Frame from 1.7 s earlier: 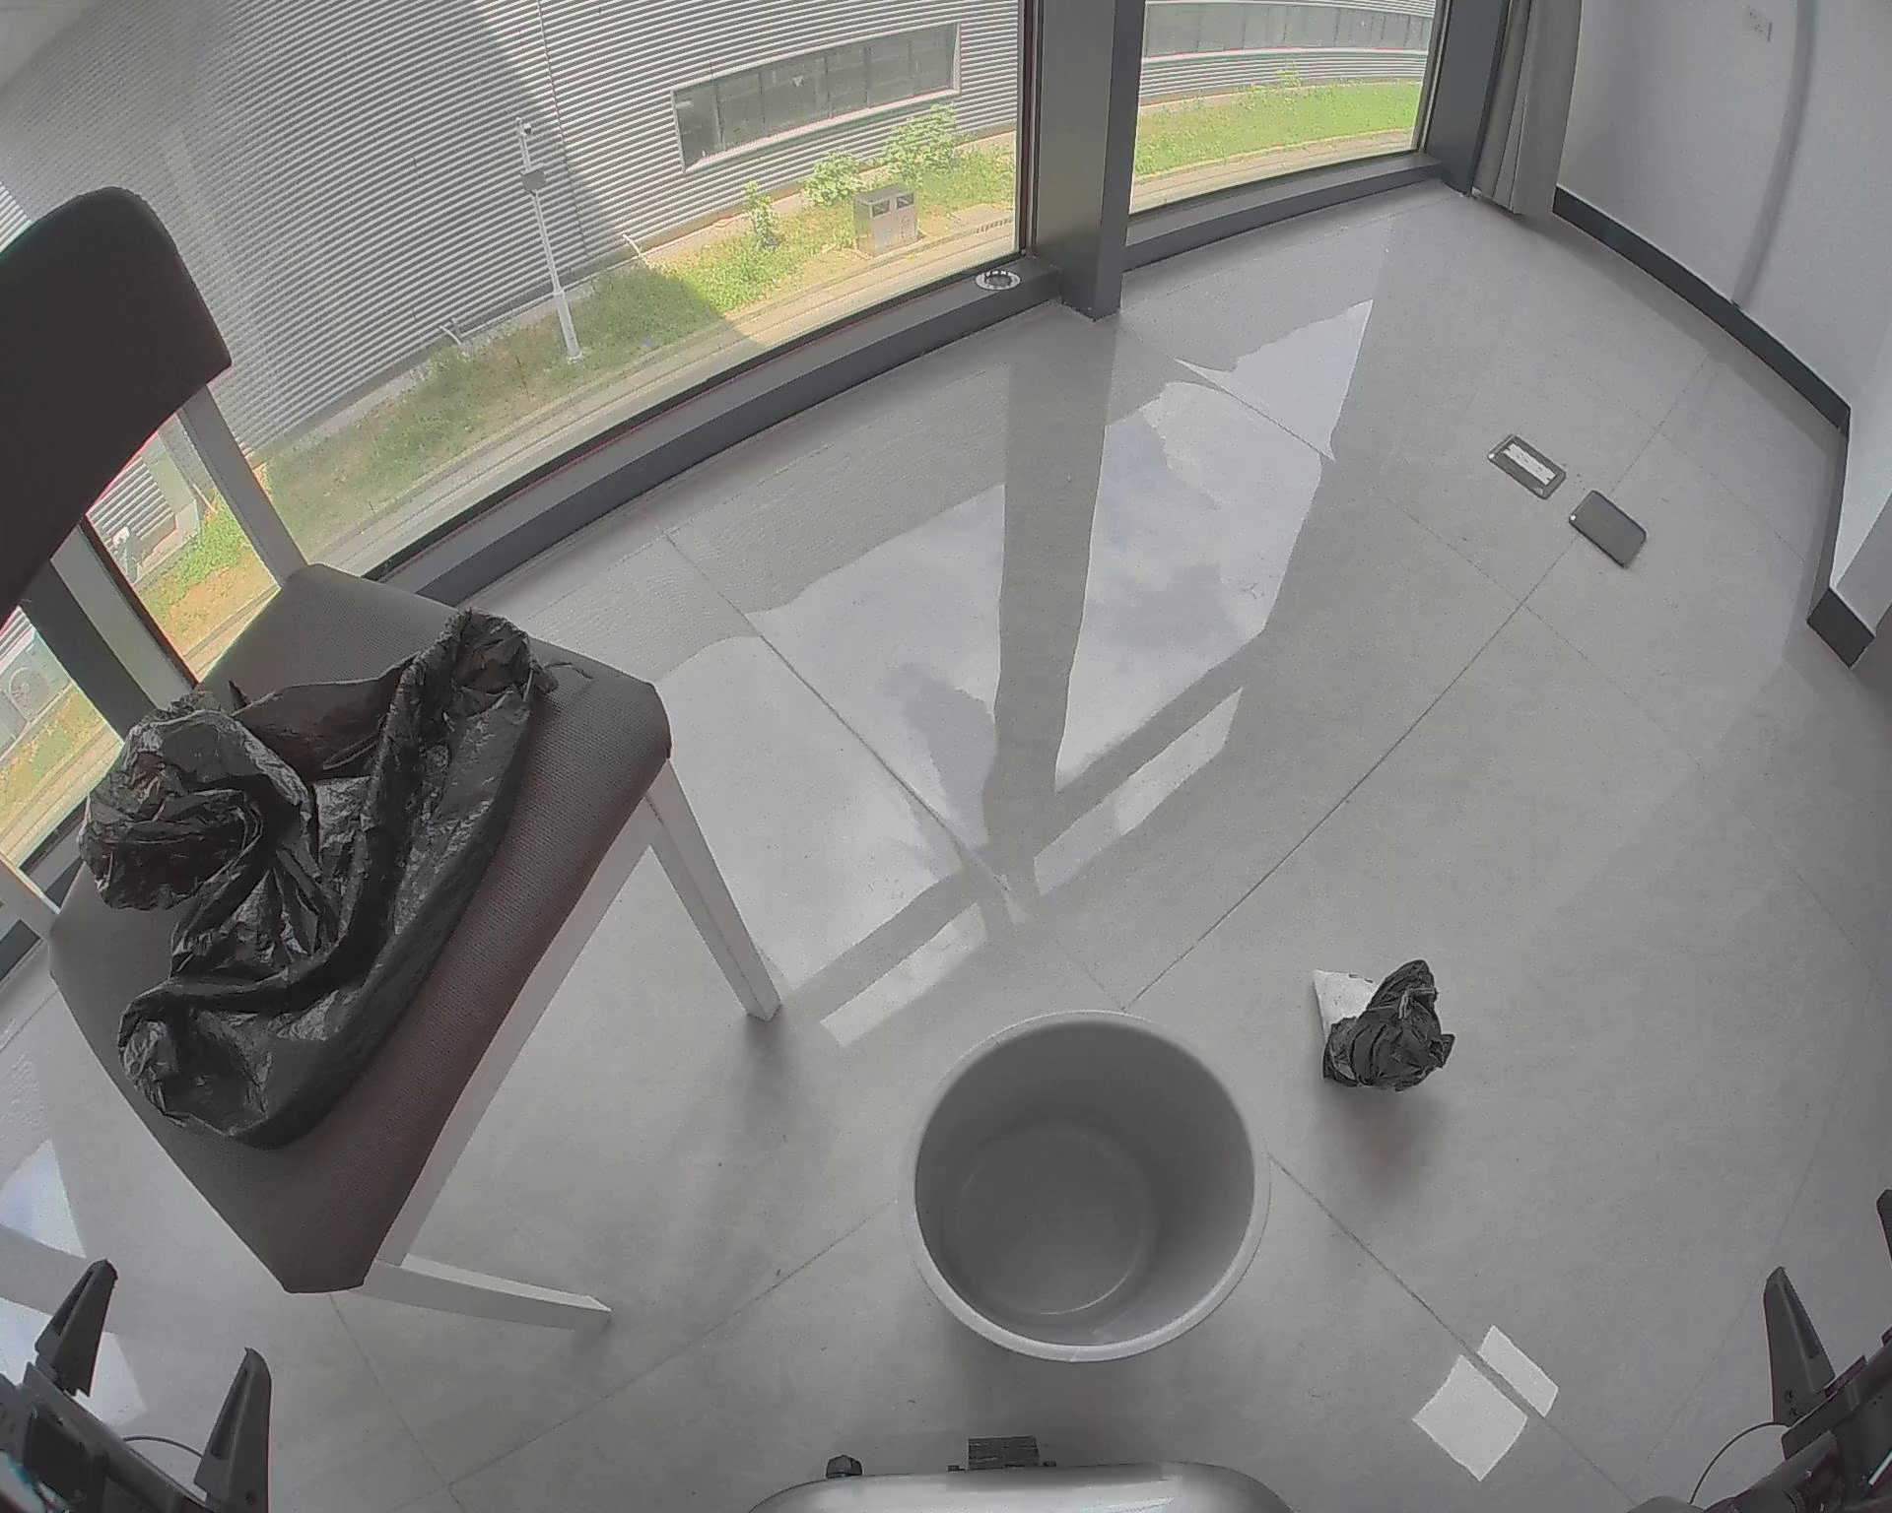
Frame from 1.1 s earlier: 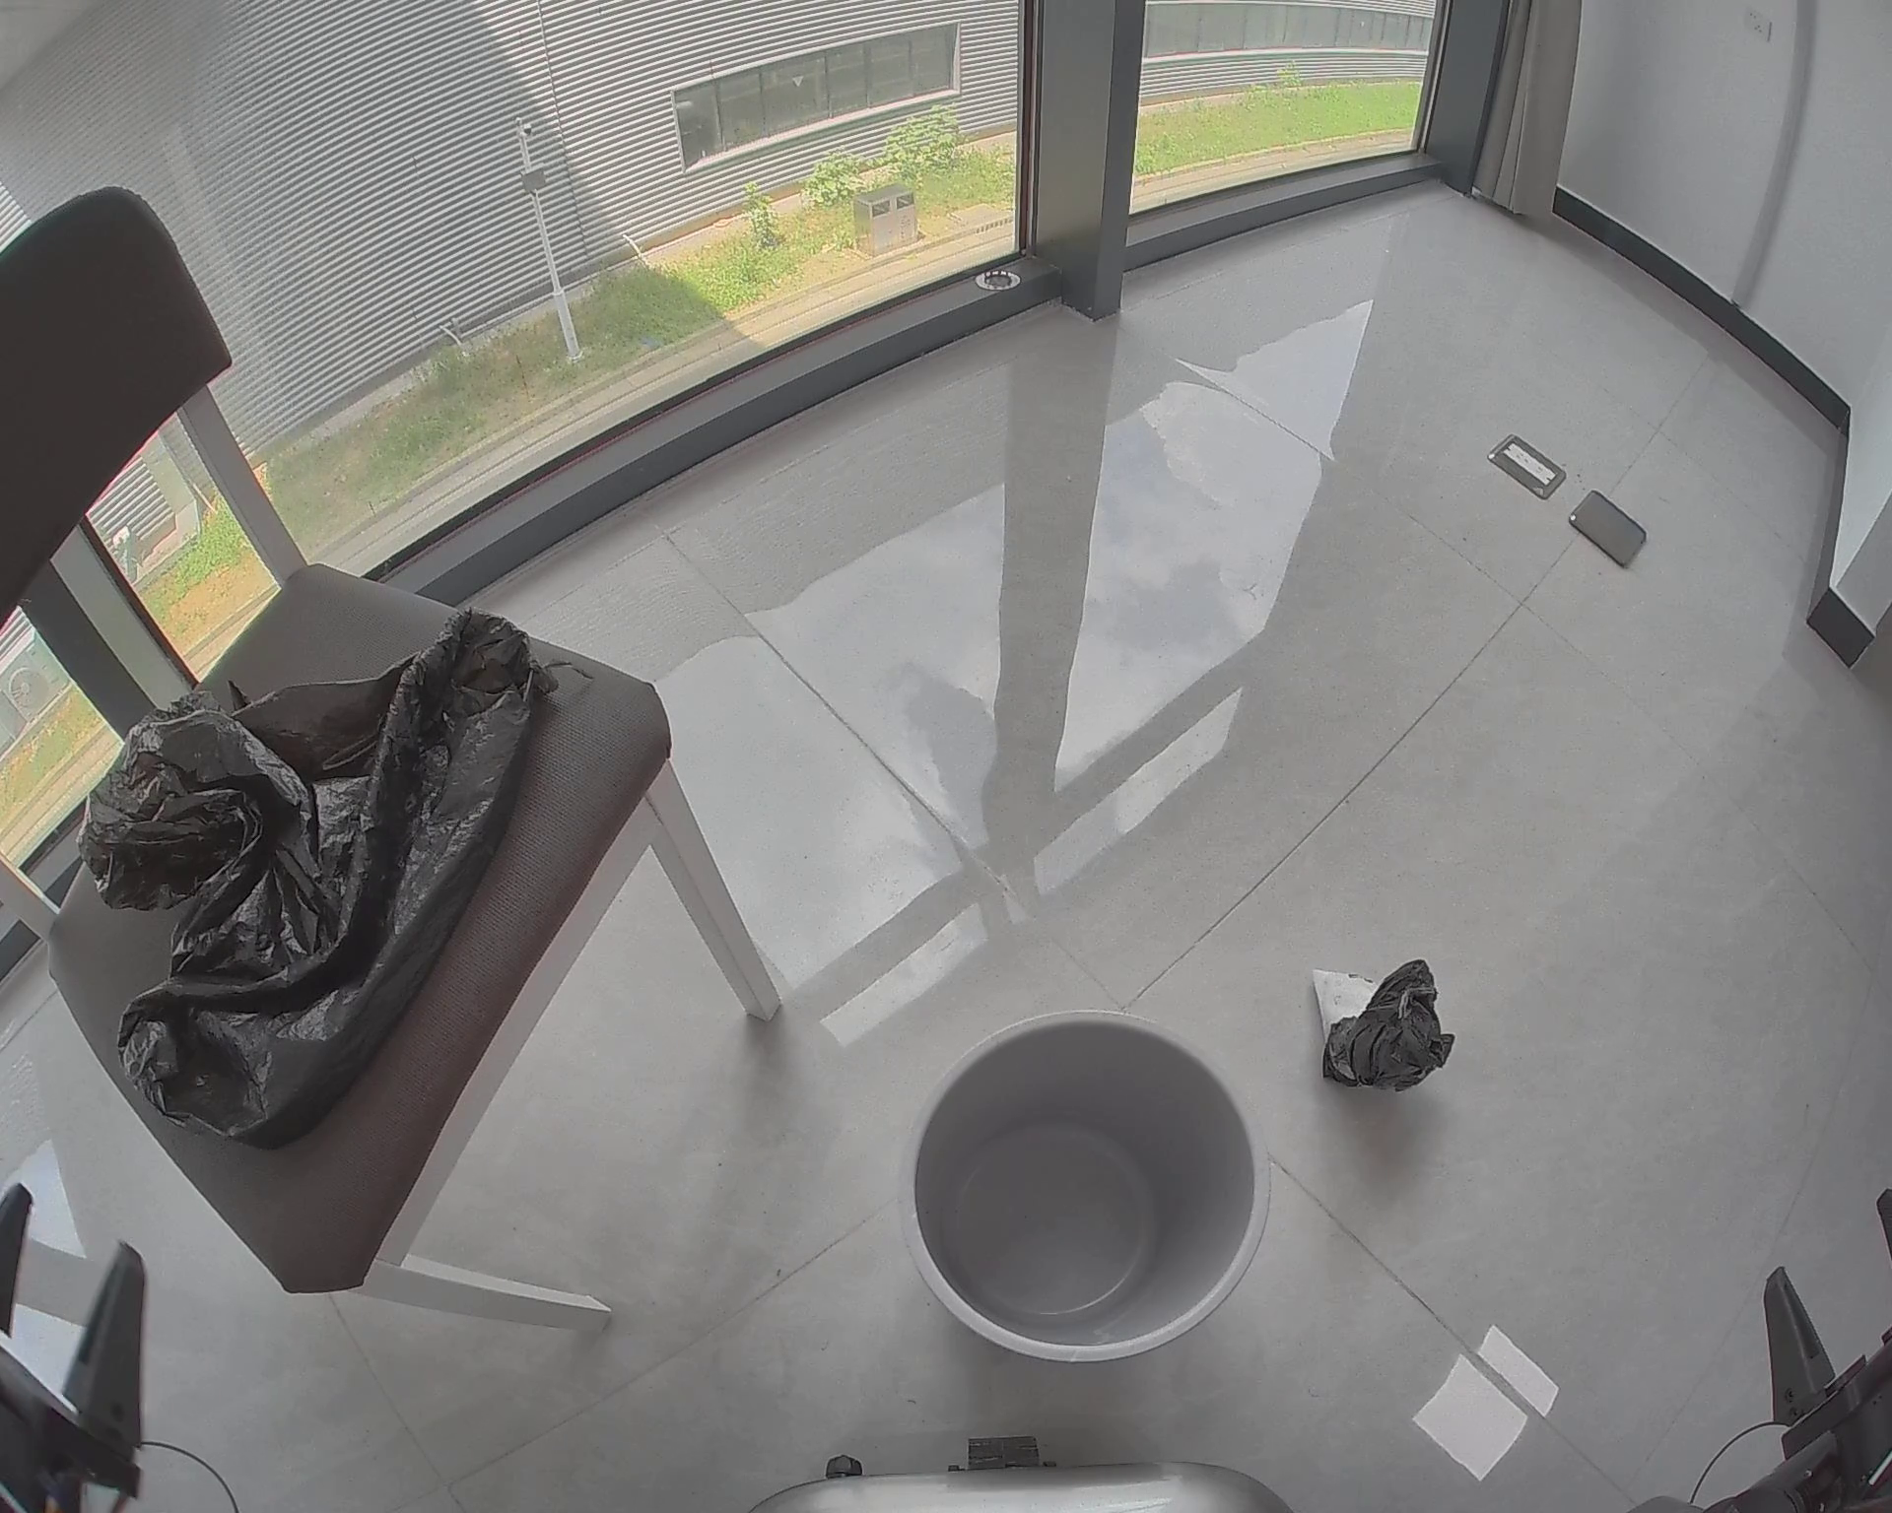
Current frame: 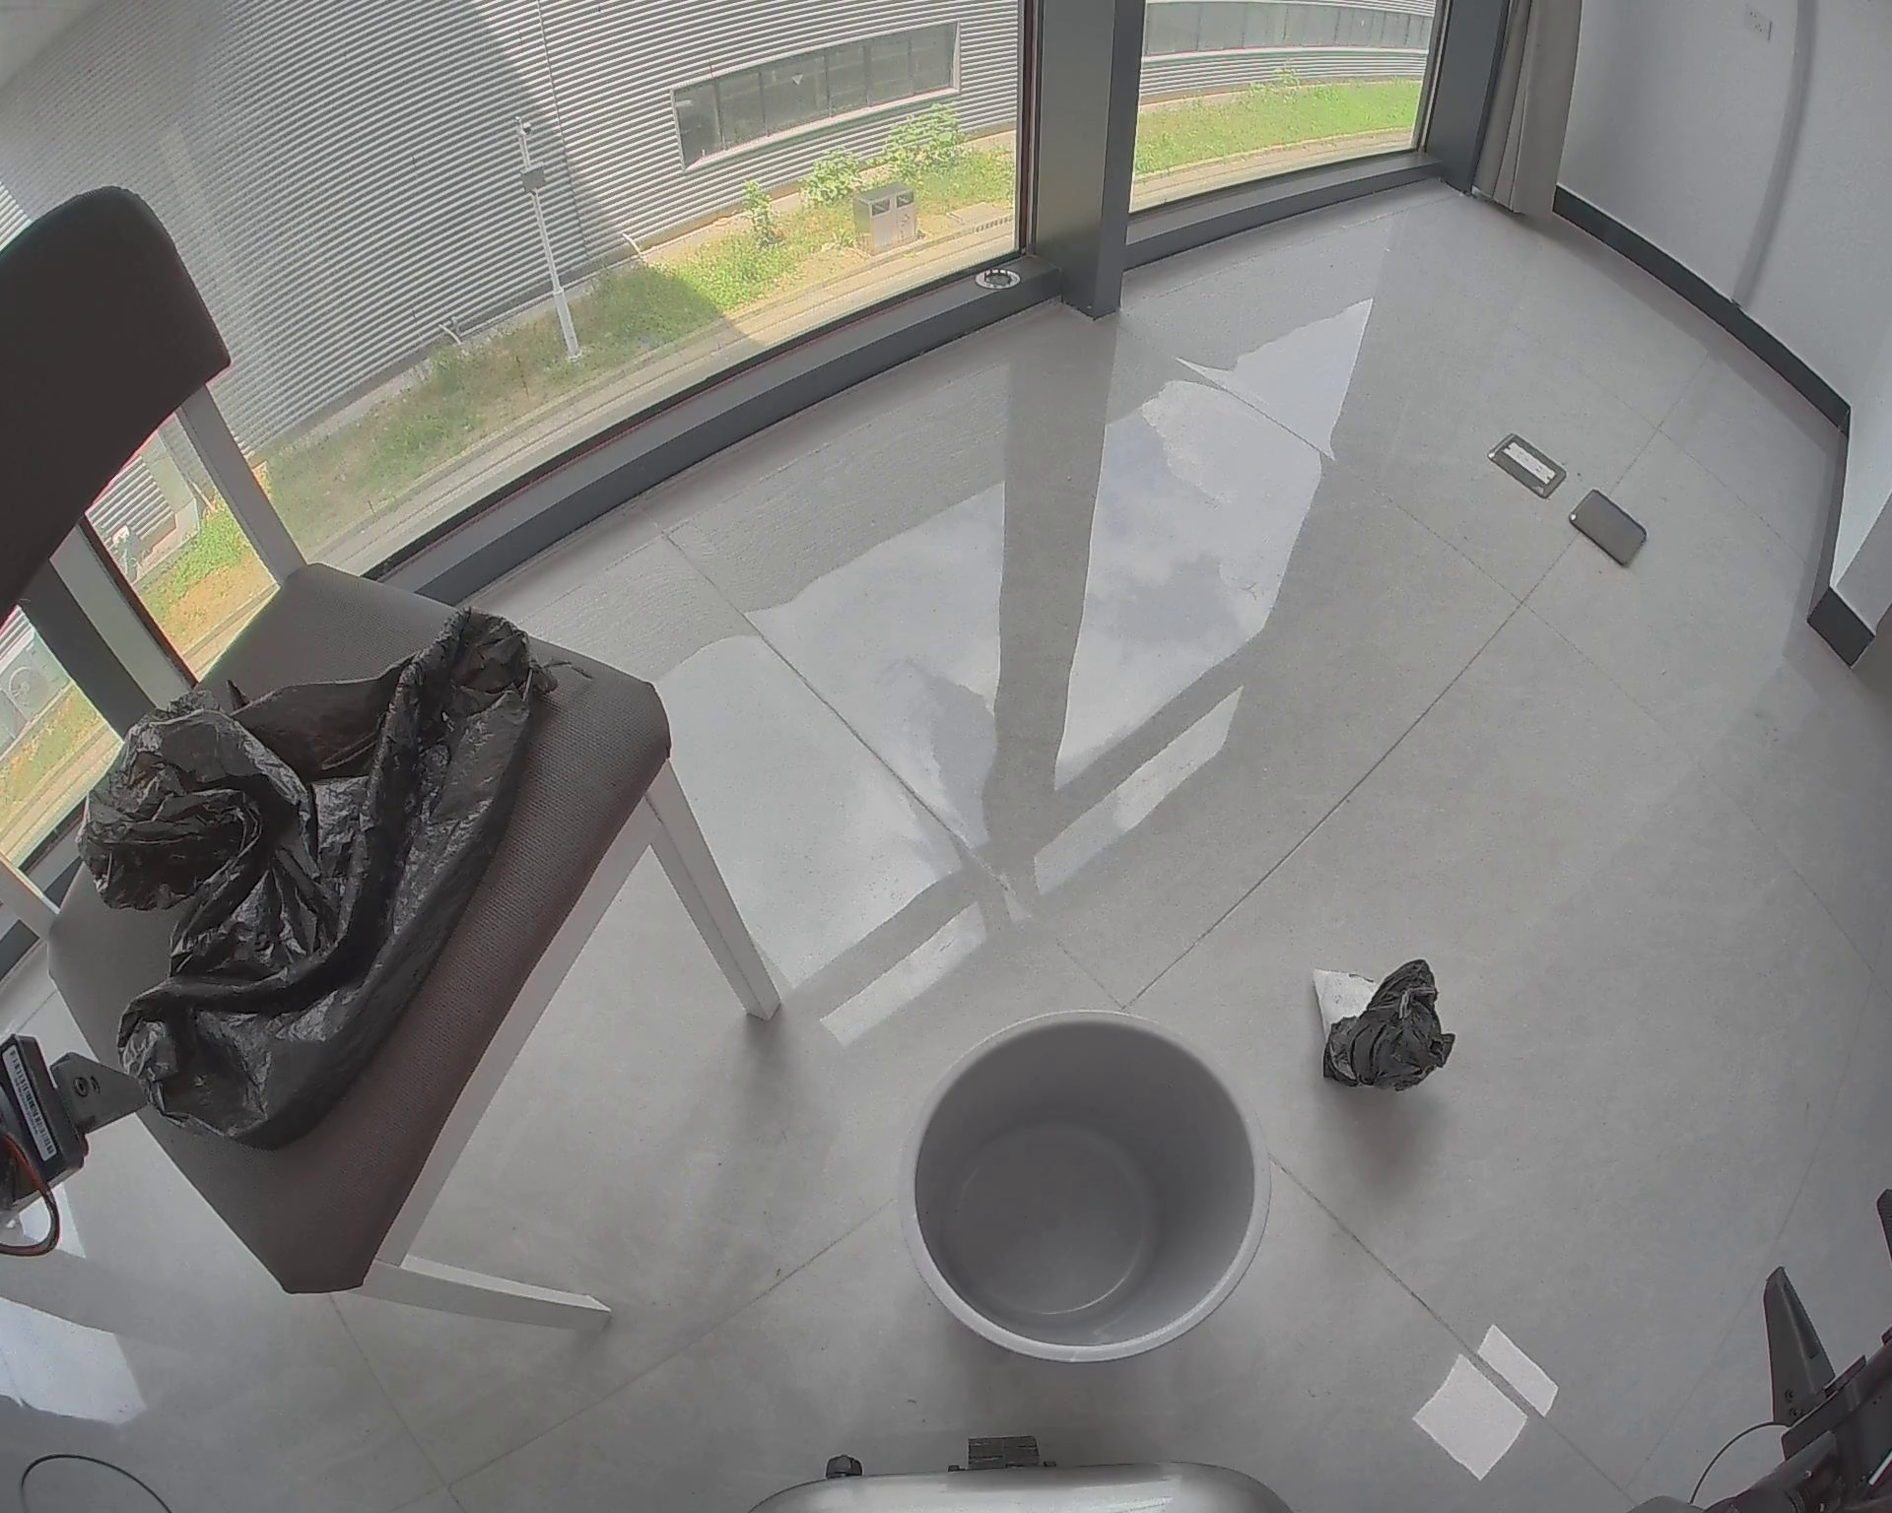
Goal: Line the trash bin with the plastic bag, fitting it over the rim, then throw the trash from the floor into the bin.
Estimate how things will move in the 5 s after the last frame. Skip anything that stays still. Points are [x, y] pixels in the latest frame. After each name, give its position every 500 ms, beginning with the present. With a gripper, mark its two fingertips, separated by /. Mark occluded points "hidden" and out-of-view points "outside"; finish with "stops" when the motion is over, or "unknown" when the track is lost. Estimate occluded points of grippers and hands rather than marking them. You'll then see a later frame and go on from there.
black plastic bag: [307, 869] [307, 869] [310, 865] [312, 861] [304, 846] [306, 813] [331, 792] [414, 458] [633, 414] [804, 458] [914, 515]
robot's left gripper: [32, 1180]/[135, 1115] [72, 1170]/[163, 1086] [136, 1163]/[228, 1080] [190, 1142]/[251, 1086] [186, 1079]/[192, 1074] [70, 825]/[77, 824] [10, 543]/[15, 540] [202, 128]/[212, 119] outside [682, 20]/[702, 13] [852, 156]/[874, 154]
robot's right gripper: [1784, 1260]/[1884, 1194] [1784, 1260]/[1884, 1194] [1784, 1259]/[1884, 1194] [1785, 1258]/[1885, 1194] [1785, 1258]/[1885, 1194] [1784, 1260]/[1885, 1193] [1808, 1239]/outside [1717, 1166]/[1792, 1032] [1499, 1089]/[1603, 941] [1166, 1035]/[1317, 885] [896, 933]/[1070, 824]

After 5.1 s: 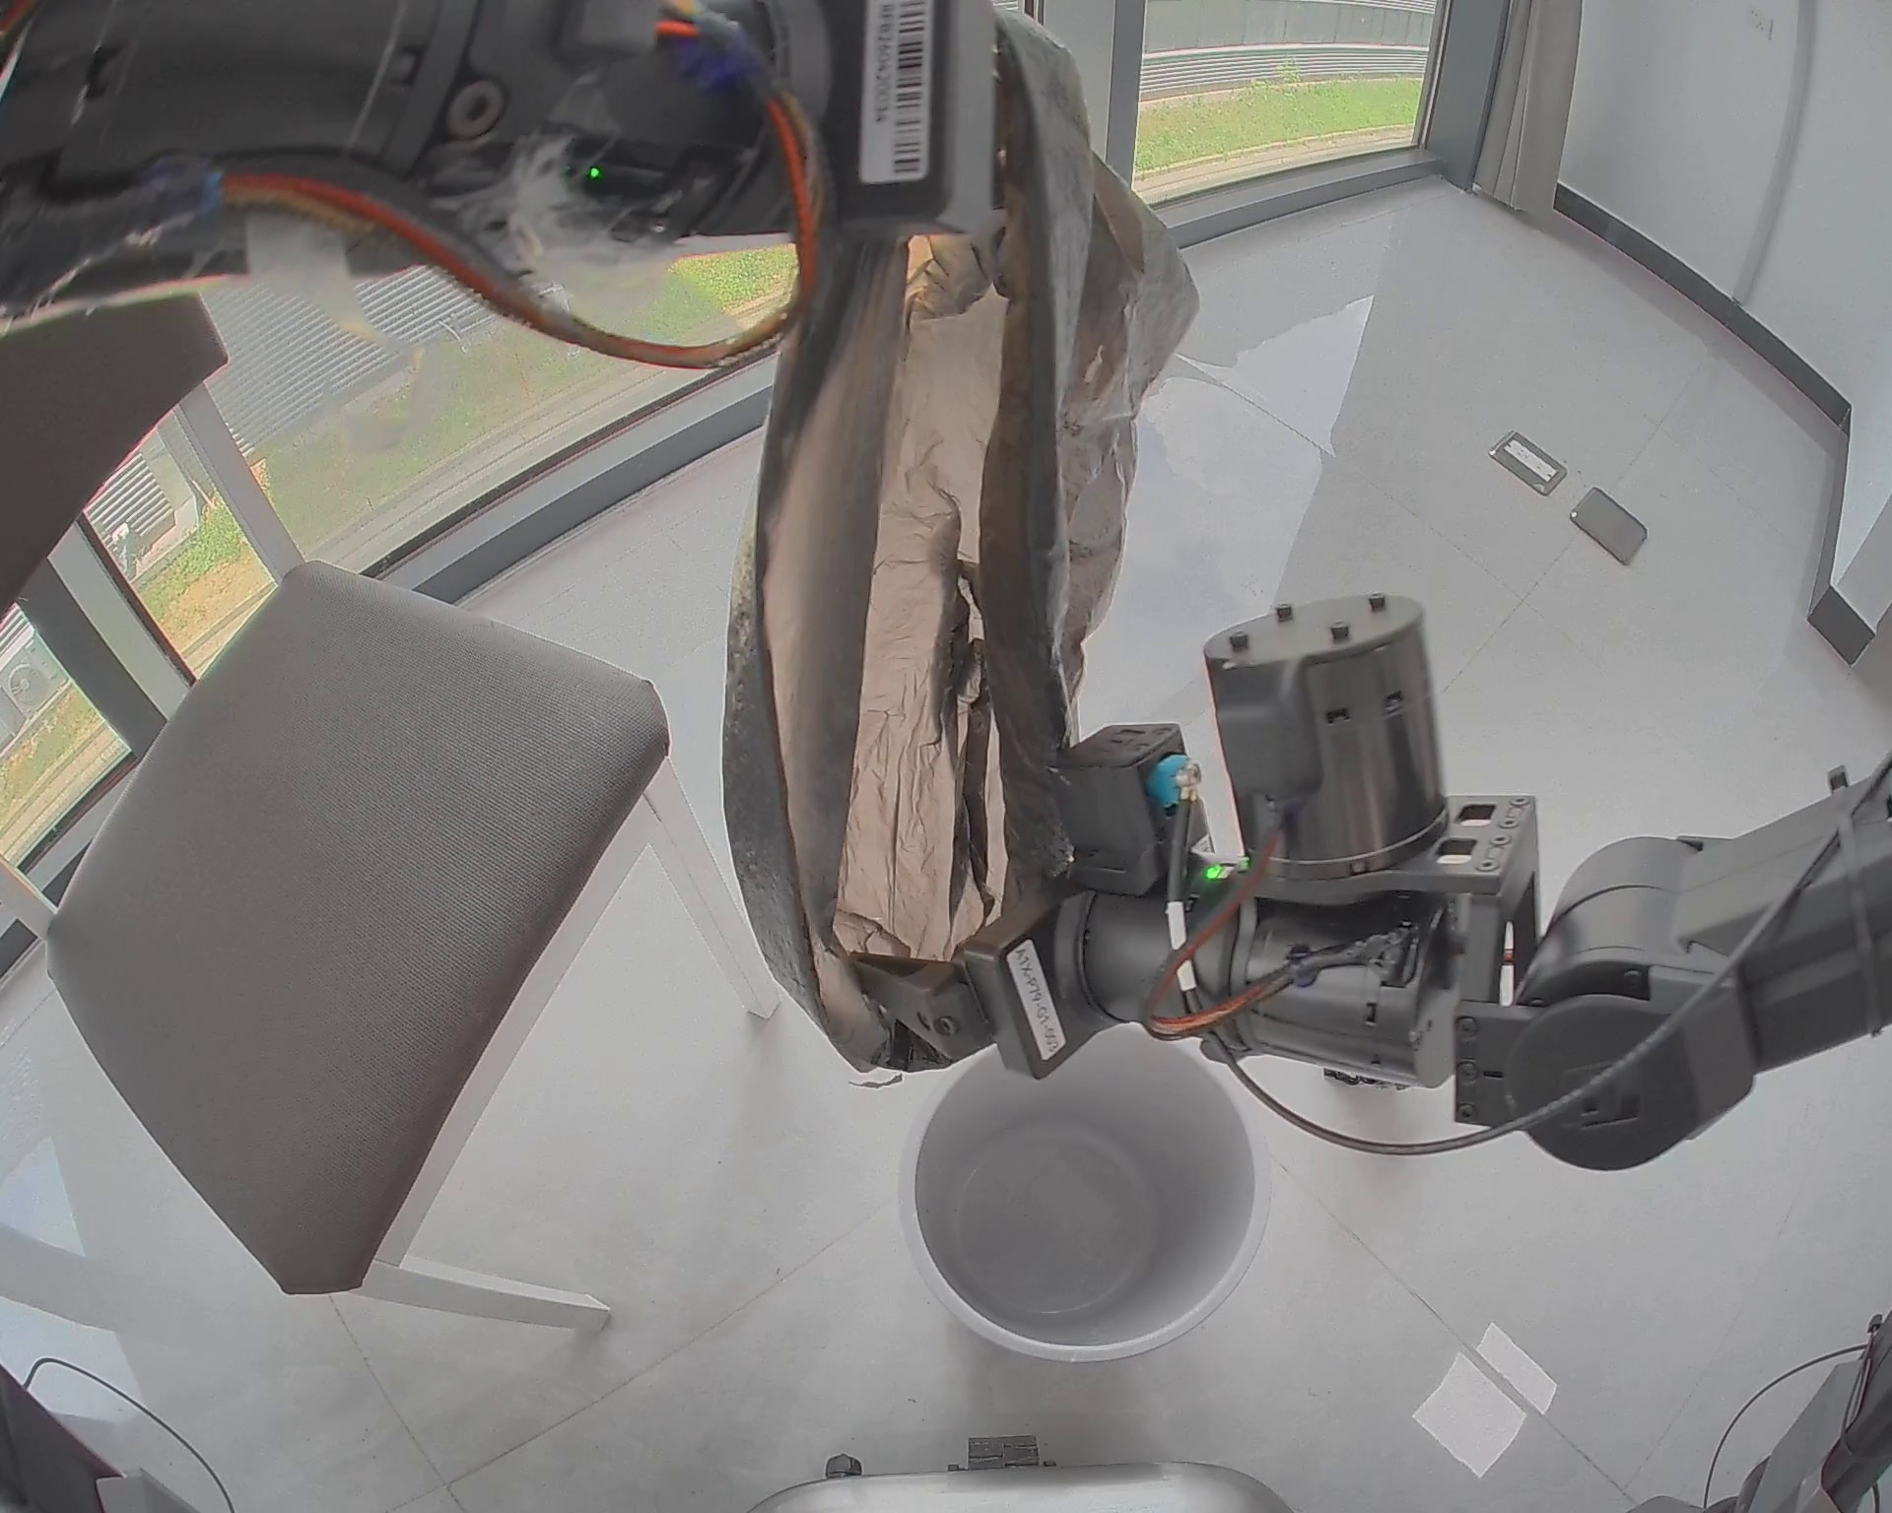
black plastic bag: [934, 526] [907, 556] [899, 552] [903, 595] [939, 848] [982, 1150] [1026, 1261] [1070, 1245] [1115, 1229] [1115, 1213] [1099, 1192]
robot's left gripper: [868, 175]/[889, 173] [806, 240]/[827, 240] [786, 220]/[807, 219] [722, 230]/[742, 228] [614, 567]/[632, 570] [647, 1138]/[662, 1148] [828, 1179]/[844, 1188] [996, 1161]/[1011, 1167] [941, 1113]/[953, 1116] [715, 1219]/[726, 1222] [847, 1151]/[857, 1153]
robot's right gripper: [873, 929]/[1046, 824] [903, 942]/[1067, 848] [992, 895]/[1003, 889] [1069, 931]/[1077, 927] [1284, 1219]/[1290, 1212] [1357, 1421]/[1362, 1413] [1311, 1407]/[1316, 1400] [1346, 1336]/[1351, 1330] [1356, 1274]/[1361, 1268] [1357, 1170]/[1362, 1165] [1371, 1150]/[1377, 1146]

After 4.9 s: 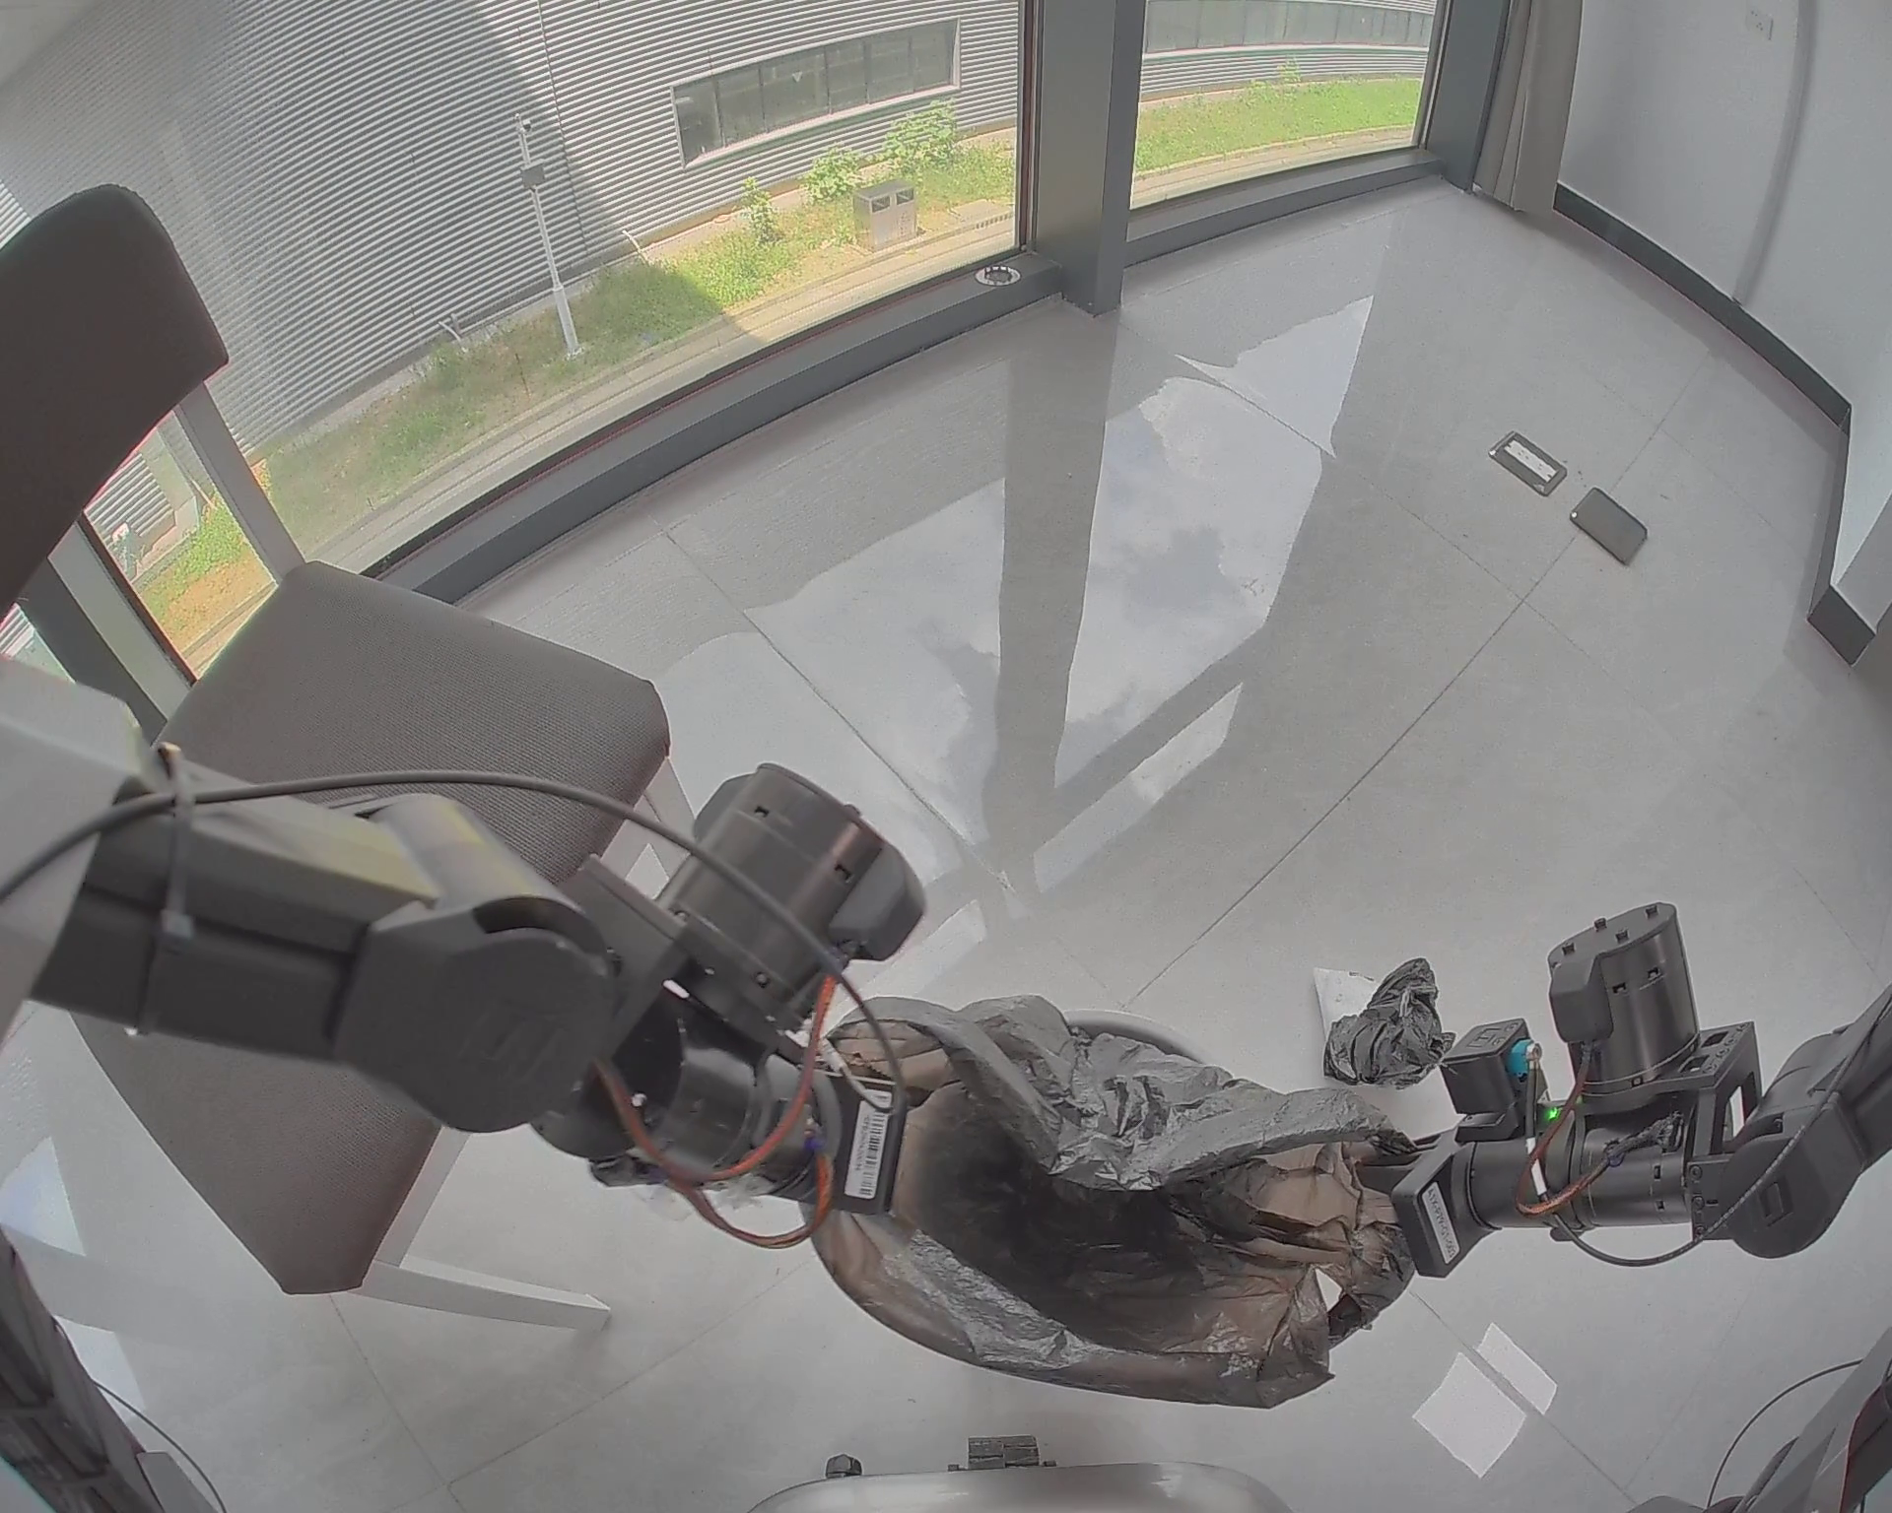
black plastic bag: [1106, 1200] [1072, 1160] [1083, 1156] [1103, 1147] [1107, 1117] [1112, 1088] [1085, 1101] [1064, 1111] [1064, 1116] [1071, 1162] [1074, 1190]
robot's left gripper: [813, 1159]/[823, 1161] [811, 1115]/[821, 1116] [825, 1097]/[834, 1098] [848, 1063]/[858, 1062] [846, 1034]/[855, 1033] [878, 998]/[887, 997] [790, 999]/[944, 971] [736, 929]/[909, 890] [674, 864]/[863, 820] [655, 857]/[848, 812] [653, 862]/[848, 819]
robot's right gripper: [1368, 1155]/[1373, 1151] [1331, 1057]/[1336, 1054] [1323, 1091]/[1328, 1087] [1334, 1047]/[1338, 1044] [1334, 1045]/[1353, 1036] [1310, 1006]/[1421, 954] [1155, 1109]/[1270, 1012] [1088, 1173]/[1196, 1070] [1101, 1156]/[1119, 1139] [1023, 1281]/[1027, 1276] [1013, 1365]/[1026, 1347]

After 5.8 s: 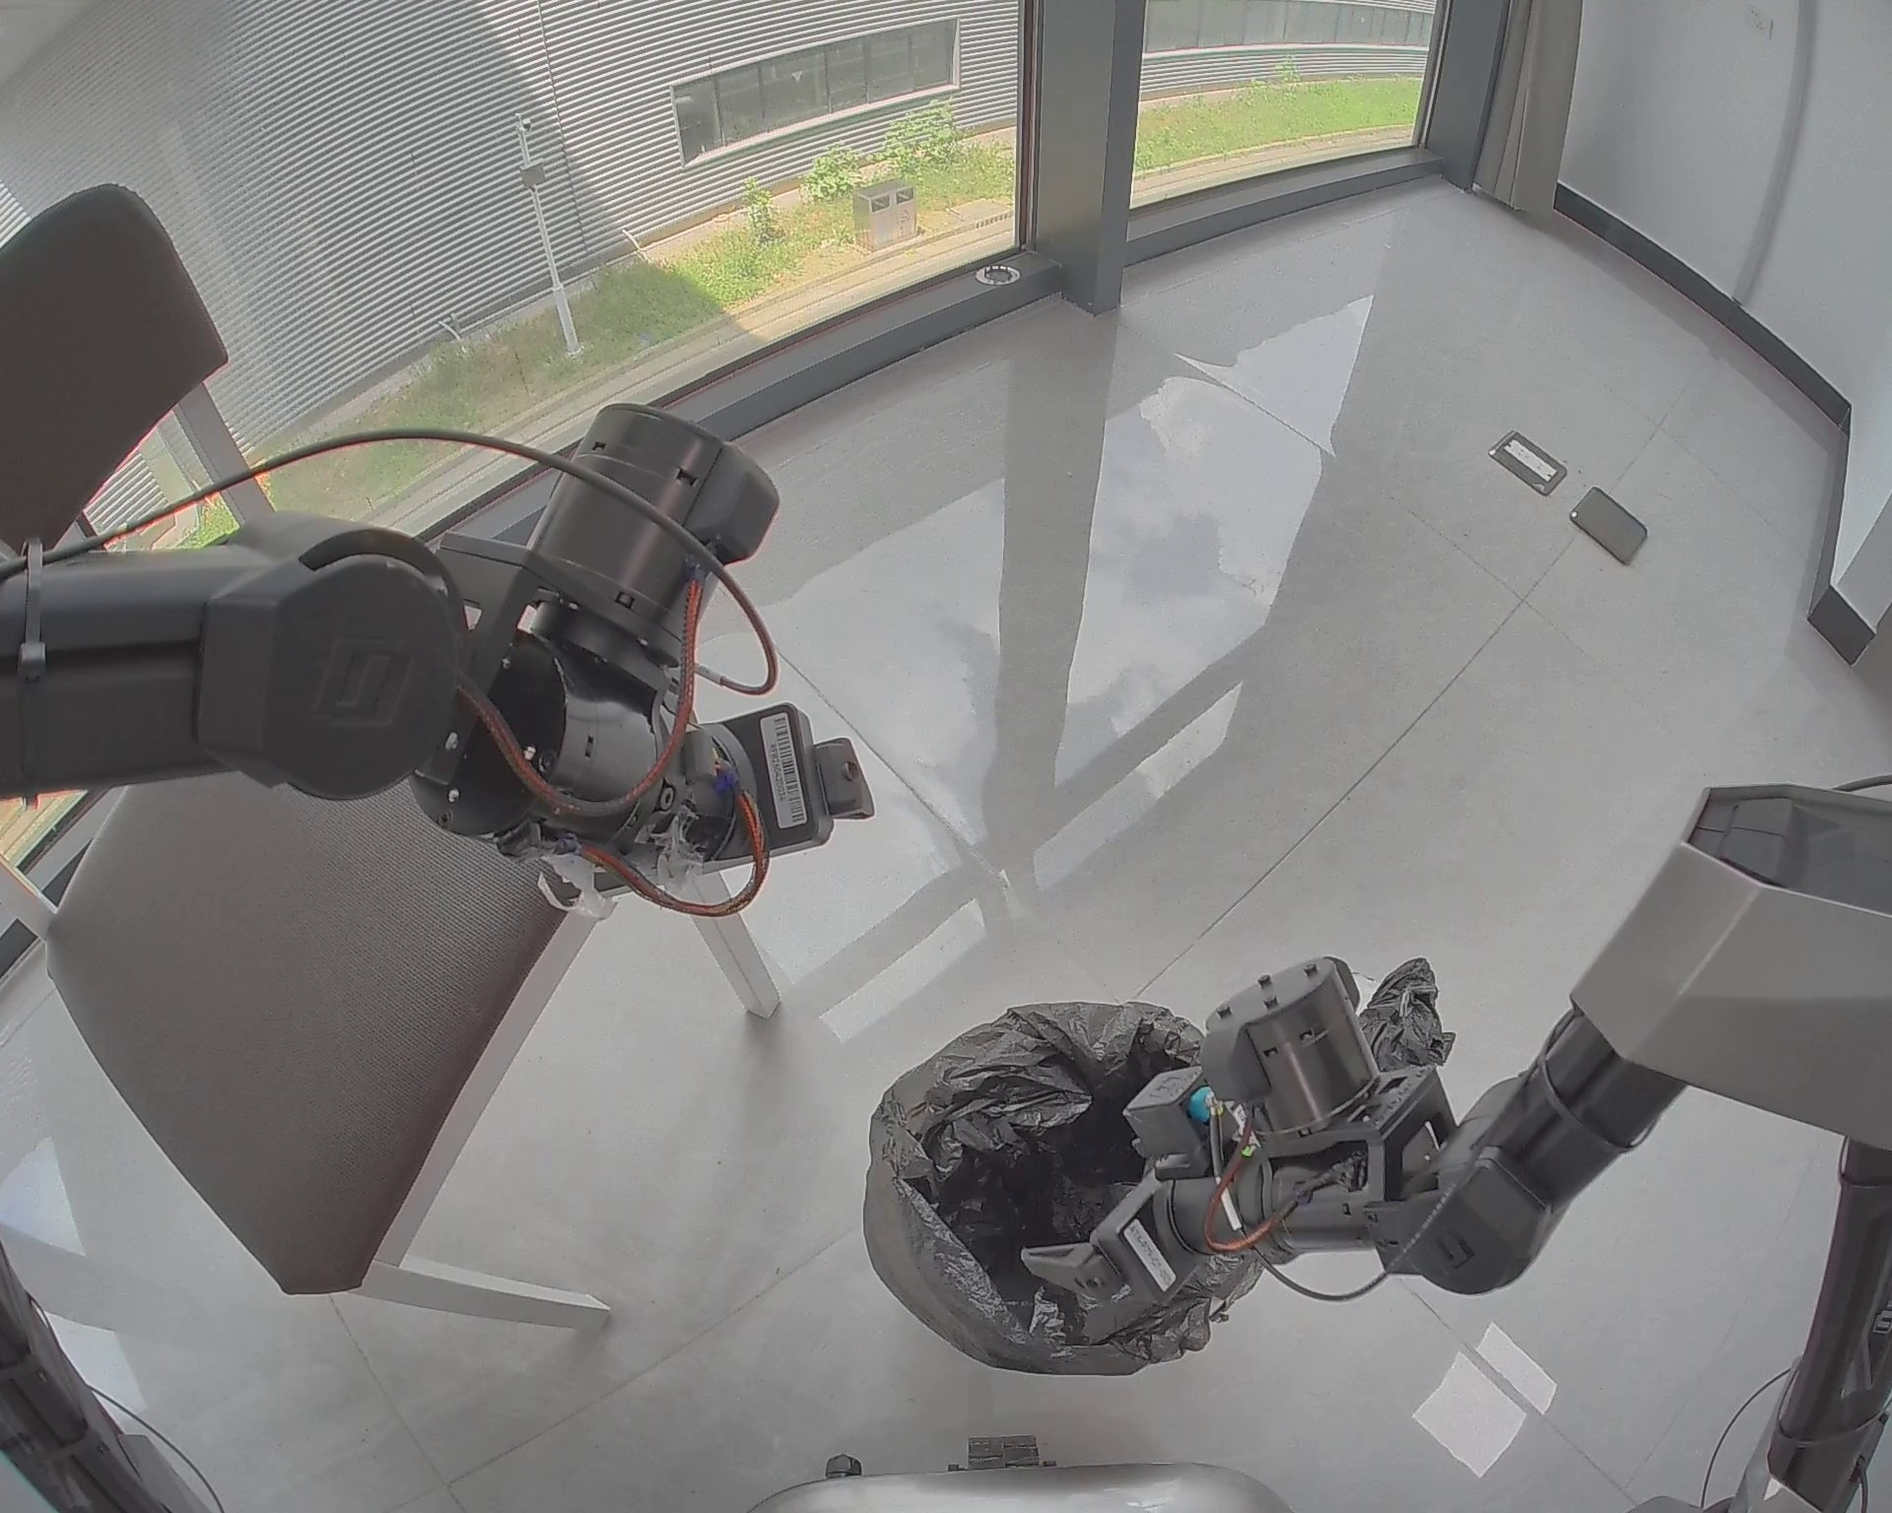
robot's left gripper: [657, 860]/[854, 816] [661, 861]/[859, 818] [665, 855]/[862, 810] [656, 876]/[855, 835] [656, 869]/[859, 827] [654, 867]/[860, 825] [651, 861]/[857, 819] [645, 854]/[853, 810] [637, 848]/[846, 803] [619, 853]/[829, 807] [612, 850]/[823, 804]
robot's right gripper: [1038, 1231]/[1147, 1133] [1066, 1269]/[1167, 1181] [1130, 1268]/[1233, 1173] [1048, 1259]/[1158, 1174] [1111, 1351]/[1218, 1251] [1138, 1373]/[1245, 1267] [1111, 1345]/[1218, 1249] [1108, 1319]/[1203, 1240] [1172, 1286]/[1177, 1282] [1237, 1341]/[1242, 1337] [1185, 1364]/[1299, 1265]

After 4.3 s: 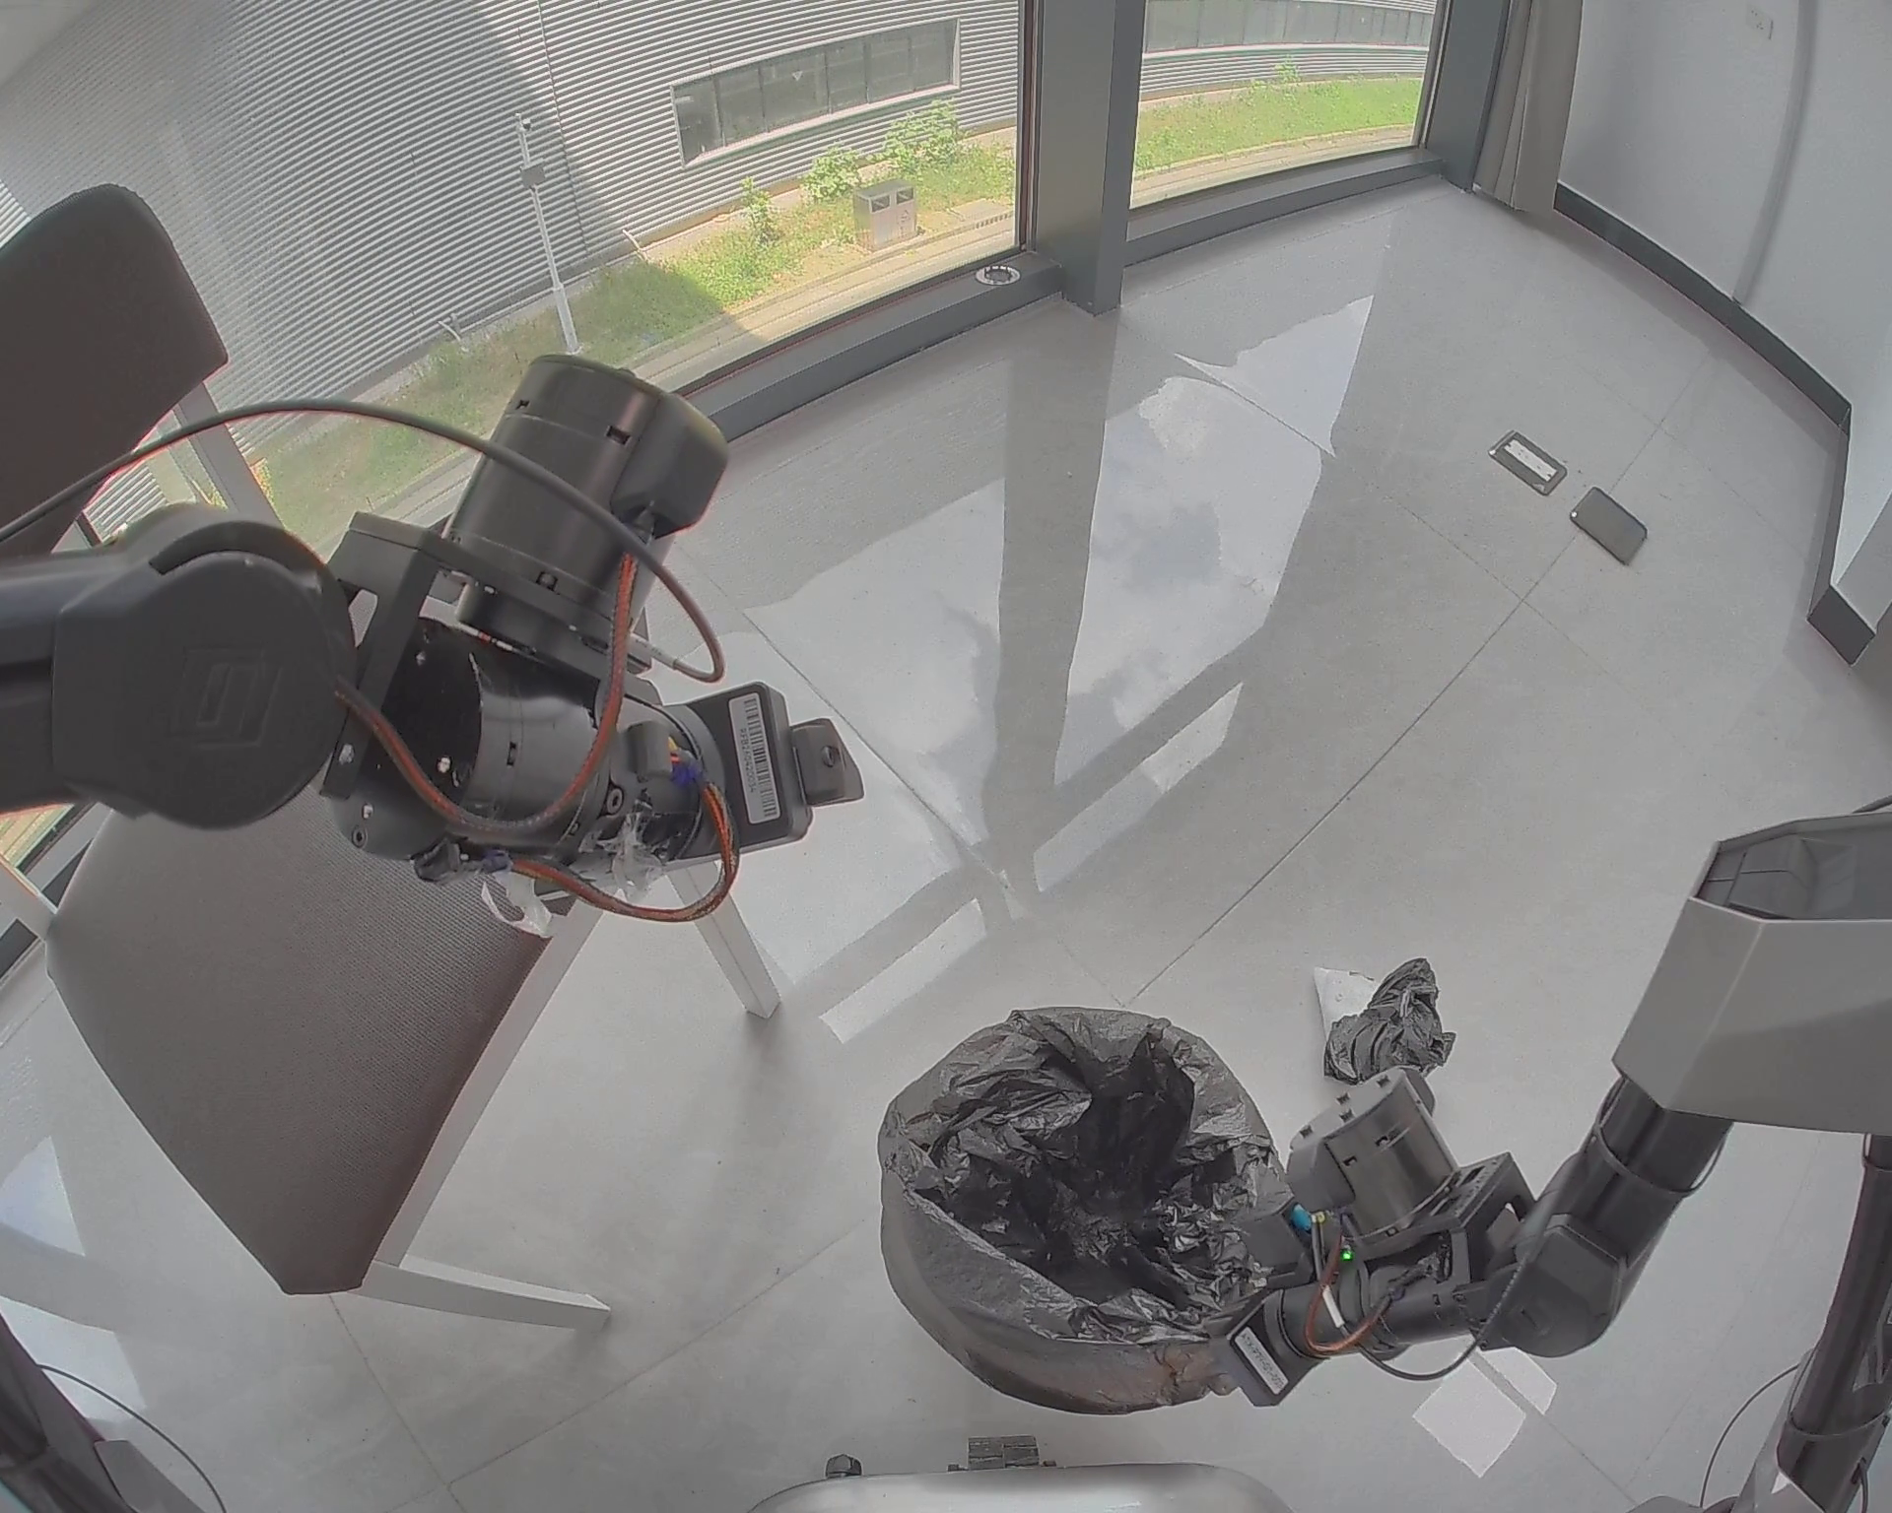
crumpled black and white trash: [1383, 1025] [1383, 1025] [1383, 1025] [1383, 1025] [1383, 1025] [1382, 1025] [1382, 1013] [1400, 919] [1285, 894] [1169, 1118] [1136, 1209]
robot's left gripper: [630, 846]/[839, 799] [612, 851]/[823, 804] [613, 833]/[824, 788] [605, 753]/[819, 707] [571, 722]/[786, 666] [542, 732]/[757, 680] [540, 734]/[756, 684] [521, 804]/[732, 768] [501, 942]/[701, 940] [490, 955]/[683, 955] [477, 937]/[667, 930]
robot's right gripper: [1213, 1309]/[1217, 1305] [1187, 1383]/[1278, 1298] [1268, 1239]/[1386, 1165] [1383, 1032]/[1491, 995] [1384, 1001]/[1482, 976] [1367, 1008]/[1452, 988] [1412, 1005]/[1417, 1004] [1446, 883]/[1451, 882] [1349, 825]/[1355, 822] [1233, 1102]/[1239, 1096] [1184, 1208]/[1189, 1202]

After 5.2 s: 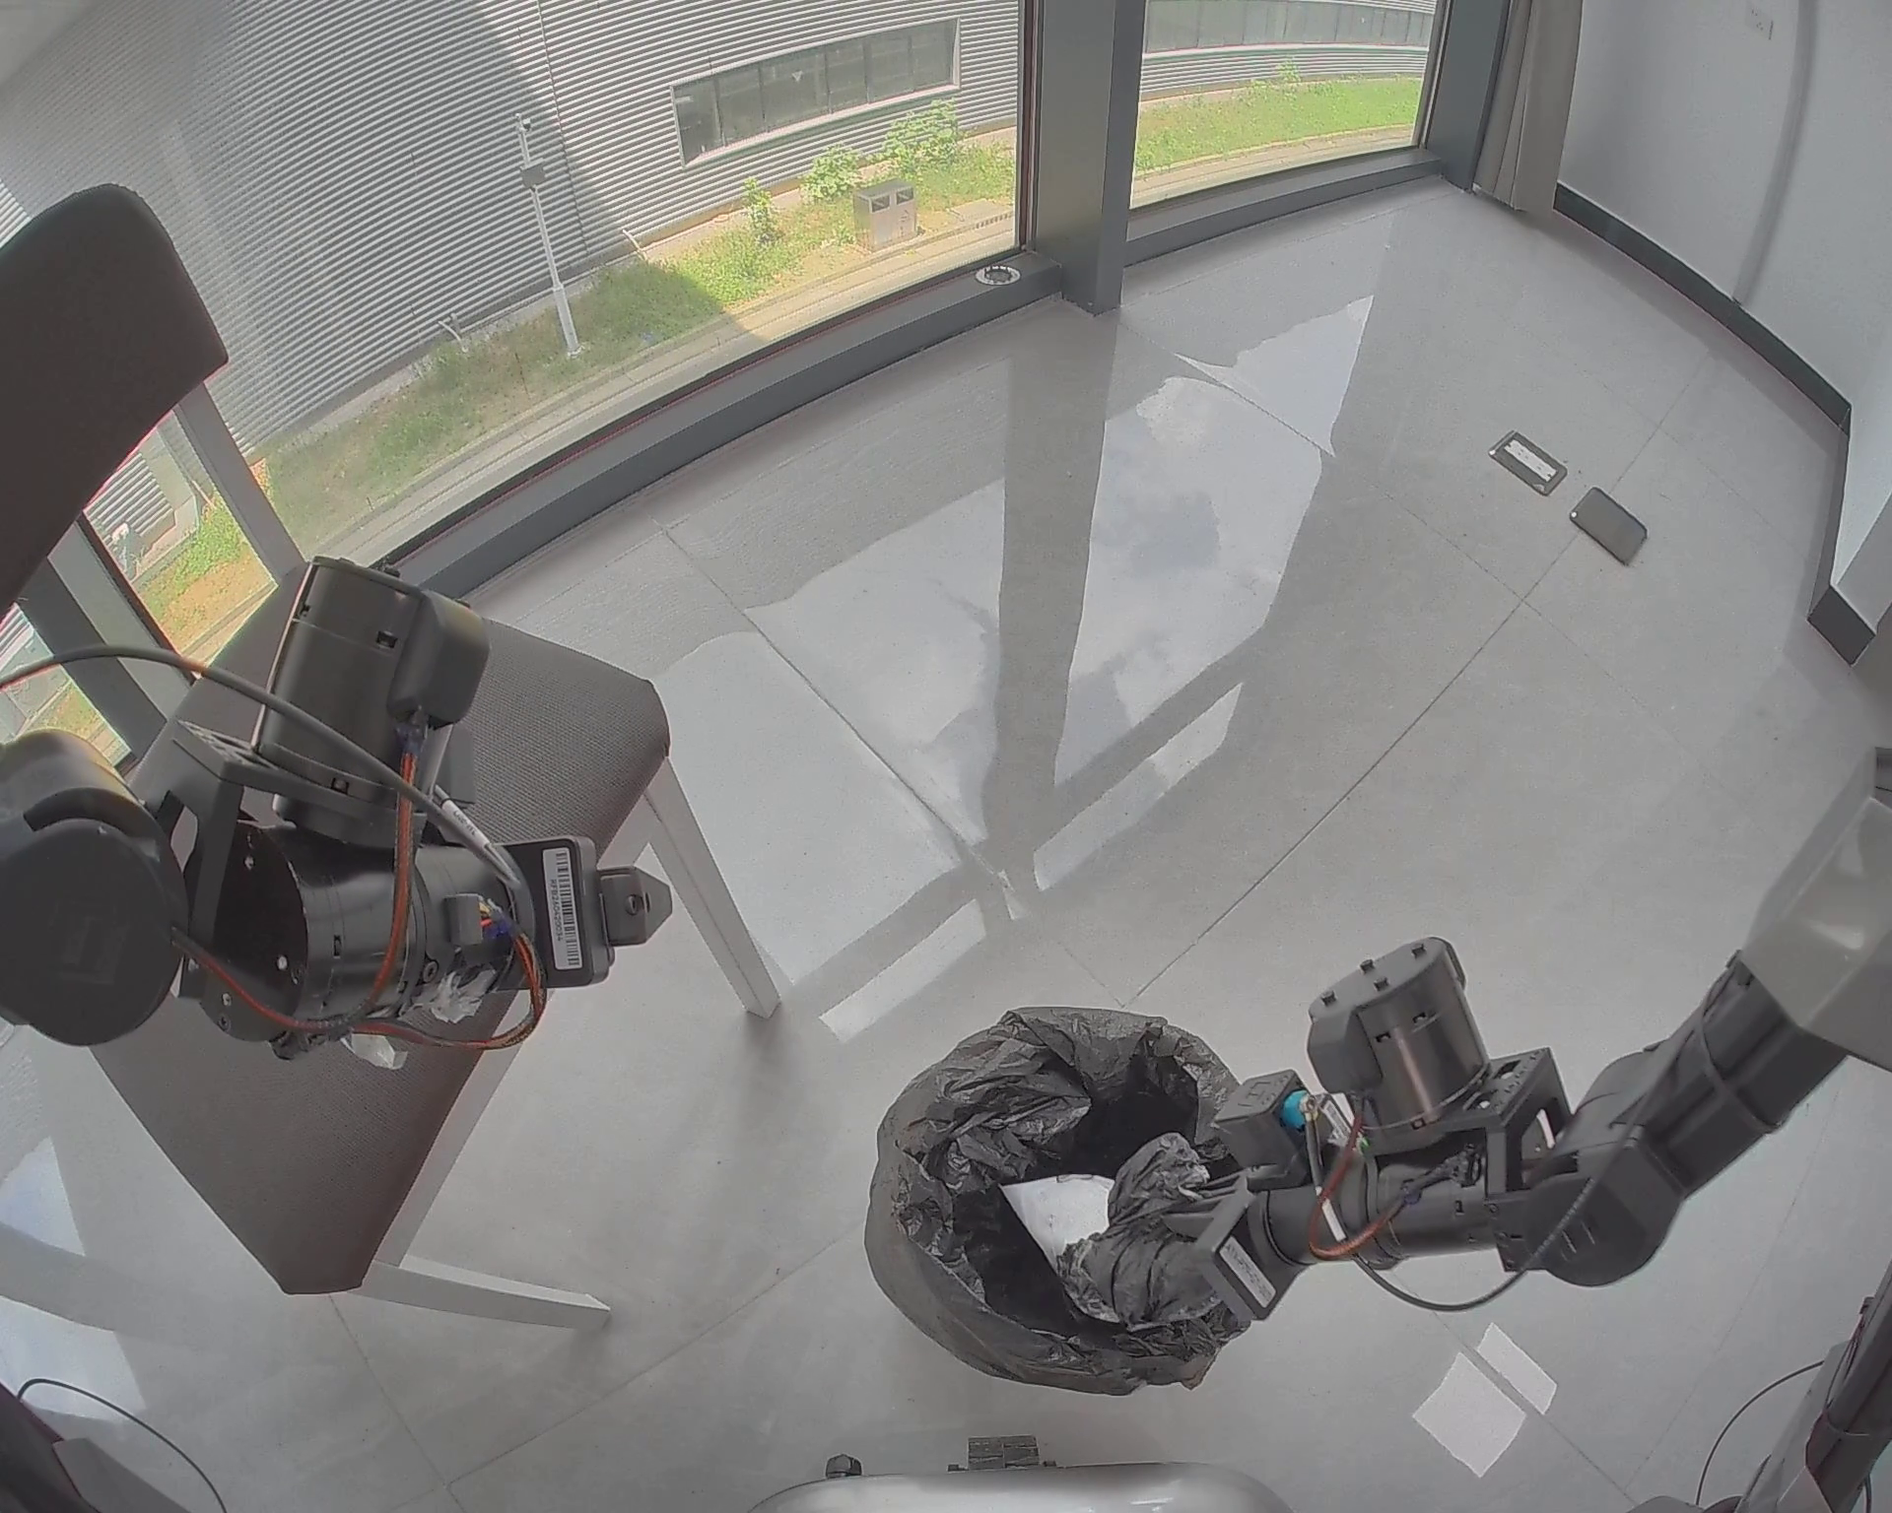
crumpled black and white trash: [1129, 1229] [1077, 1198] [1065, 1209] stops
robot's left gripper: [462, 924]/[650, 913] [410, 912]/[593, 892] [367, 908]/[546, 884] [181, 790]/[341, 750] outside/[61, 769] outside outside outside outside/[41, 1254] [109, 1276]/[252, 1363] [109, 1276]/[251, 1362]
robot's right gripper: [1175, 1197]/[1180, 1191] [1104, 1137]/[1111, 1131] [1053, 1107]/[1168, 1023] [1301, 838]/[1440, 798] [1697, 882]/[1810, 847] [1876, 1262]/outside [1859, 1235]/outside [1802, 1247]/outside stops

